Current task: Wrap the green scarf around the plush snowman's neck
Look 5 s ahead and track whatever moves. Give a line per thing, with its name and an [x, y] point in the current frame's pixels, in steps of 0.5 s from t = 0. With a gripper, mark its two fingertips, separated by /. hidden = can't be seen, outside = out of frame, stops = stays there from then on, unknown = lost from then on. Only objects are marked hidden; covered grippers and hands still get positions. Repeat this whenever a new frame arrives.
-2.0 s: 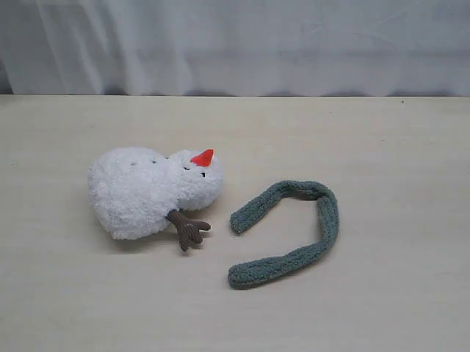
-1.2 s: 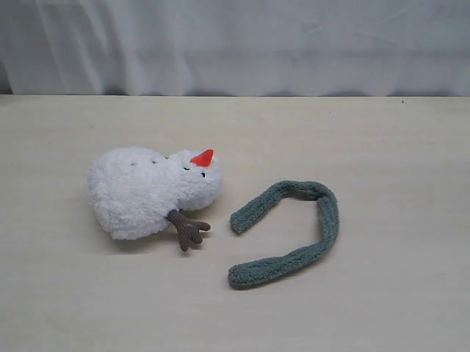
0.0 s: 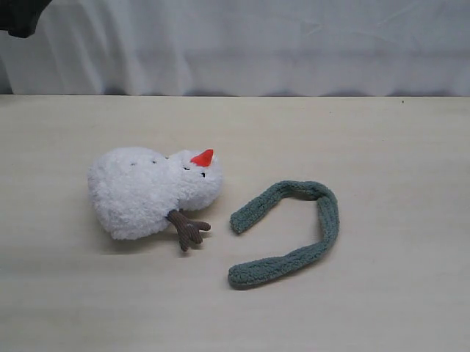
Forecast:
white plush snowman: [153, 192] [153, 192] [153, 192] [153, 192] [153, 192] [154, 194] [161, 197] [167, 197] [167, 197] [178, 203] [176, 205]
robot's left gripper: outside outside/[12, 35] [72, 93]/[86, 121] [175, 173]/[150, 218] [107, 60]/[121, 73] [116, 128]/[116, 128] [105, 198]/[105, 198] [111, 173]/[111, 173] [118, 142]/[119, 143] [133, 216]/[133, 216] [120, 167]/[122, 204]

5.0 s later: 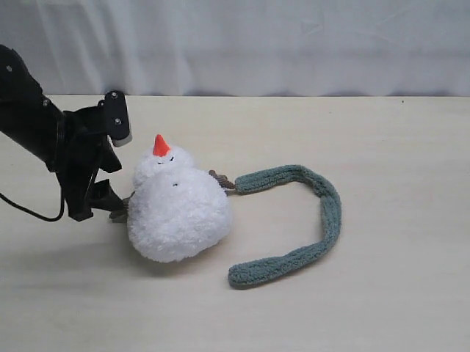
white plush snowman: [176, 205] [176, 205] [180, 202] [173, 192] [181, 136] [167, 138] [163, 158] [164, 159] [164, 174] [169, 182] [174, 189]
robot's left gripper: [120, 167]/[122, 204] [127, 182]/[125, 221] [143, 184]/[145, 216] [141, 171]/[142, 178] [167, 95]/[165, 104] [158, 79]/[155, 88] [159, 95]/[154, 101] [159, 92]/[154, 99] [156, 115]/[151, 122] [160, 129]/[154, 135] [169, 137]/[165, 143]
robot's right gripper: outside outside outside outside outside [358, 123]/[408, 116] [298, 106]/[338, 90] [275, 113]/[294, 106] [258, 132]/[262, 130] [219, 147]/[221, 145] [218, 144]/[219, 143]

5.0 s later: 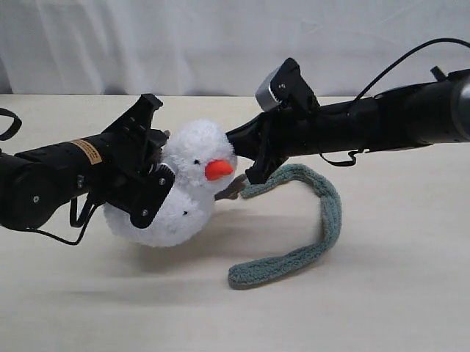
white plush snowman: [174, 189] [197, 189] [205, 188] [211, 181] [217, 195] [234, 203] [241, 206] [239, 211] [233, 210] [224, 205] [217, 202]
robot's left gripper: [169, 137]/[165, 143] [172, 143]/[173, 151] [176, 157]/[176, 165] [178, 163]/[178, 171] [190, 165]/[185, 169] [216, 177]/[211, 181] [215, 177]/[209, 181] [214, 179]/[208, 183] [204, 164]/[199, 169] [183, 155]/[181, 162] [202, 150]/[198, 155]
robot's right gripper: [218, 144]/[219, 143] [210, 121]/[211, 120] [214, 140]/[220, 130] [217, 80]/[232, 65] [236, 71]/[238, 69] [220, 74]/[222, 73] [250, 100]/[252, 99] [234, 133]/[236, 132] [217, 150]/[219, 148] [208, 163]/[209, 161] [276, 140]/[293, 123]

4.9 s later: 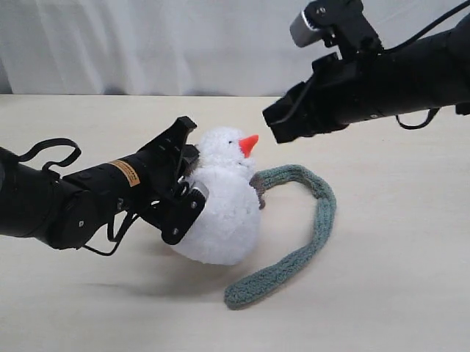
white plush snowman: [217, 202] [217, 201] [217, 201] [216, 201] [215, 202] [213, 203] [213, 203] [211, 208] [208, 210] [210, 210] [219, 172]
robot's left gripper: [198, 152]/[195, 158] [205, 146]/[200, 151] [204, 145]/[199, 150] [204, 145]/[199, 150] [203, 145]/[199, 150] [202, 148]/[197, 154] [203, 149]/[198, 154] [202, 152]/[198, 157] [198, 155]/[193, 160] [184, 95]/[195, 137] [135, 92]/[180, 128]
robot's right gripper: [264, 118]/[276, 111] [285, 208]/[296, 179] [291, 193]/[328, 178] [261, 146]/[303, 150] [228, 164]/[267, 175] [214, 168]/[252, 177] [210, 160]/[253, 169] [193, 176]/[243, 189] [189, 184]/[215, 191] [194, 182]/[221, 187] [204, 146]/[232, 146]

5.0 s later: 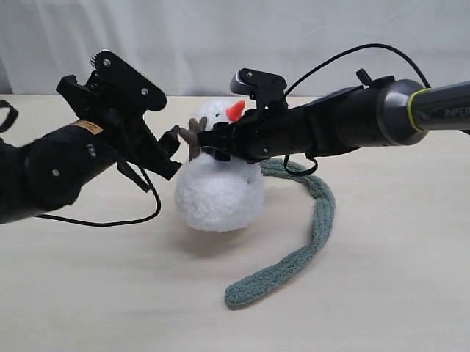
white plush snowman: [219, 172] [236, 128] [214, 103] [194, 89] [189, 85] [188, 85] [188, 85] stops
robot's left gripper: [135, 92]/[180, 128] [129, 145]/[174, 166] [106, 125]/[119, 128] [87, 113]/[123, 131] [128, 127]/[156, 143] [167, 134]/[189, 153] [169, 129]/[191, 152] [164, 117]/[196, 149] [164, 99]/[202, 122] [175, 108]/[208, 120] [175, 106]/[209, 114]
robot's right gripper: [204, 146]/[232, 146] [220, 107]/[249, 101] [194, 84]/[225, 70] [164, 65]/[198, 48] [164, 63]/[198, 45] [163, 63]/[197, 46] [162, 64]/[195, 46] [161, 63]/[195, 45] [161, 62]/[195, 46] [158, 65]/[191, 49] [158, 65]/[191, 49]

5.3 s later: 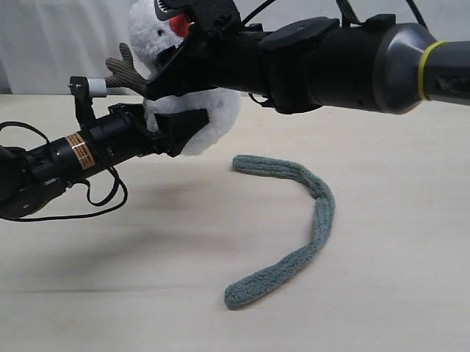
white plush snowman: [184, 84] [184, 86] [184, 88] [196, 111] [206, 150] [193, 175] [189, 179] [187, 172] stops
robot's left gripper: [175, 106]/[209, 114] [172, 98]/[208, 111] [181, 107]/[206, 116] [178, 116]/[203, 126] [202, 153]/[215, 189] [181, 184]/[188, 220] [182, 182]/[190, 216] [179, 176]/[189, 209] stops
robot's right gripper: [158, 65]/[191, 49] [157, 66]/[190, 50] [157, 69]/[190, 54] [132, 76]/[197, 57] [173, 37]/[243, 18] [235, 59]/[283, 49] [380, 103]/[429, 98] [428, 109]/outside [343, 111]/[379, 111] [342, 120]/[379, 122] [280, 142]/[299, 143]

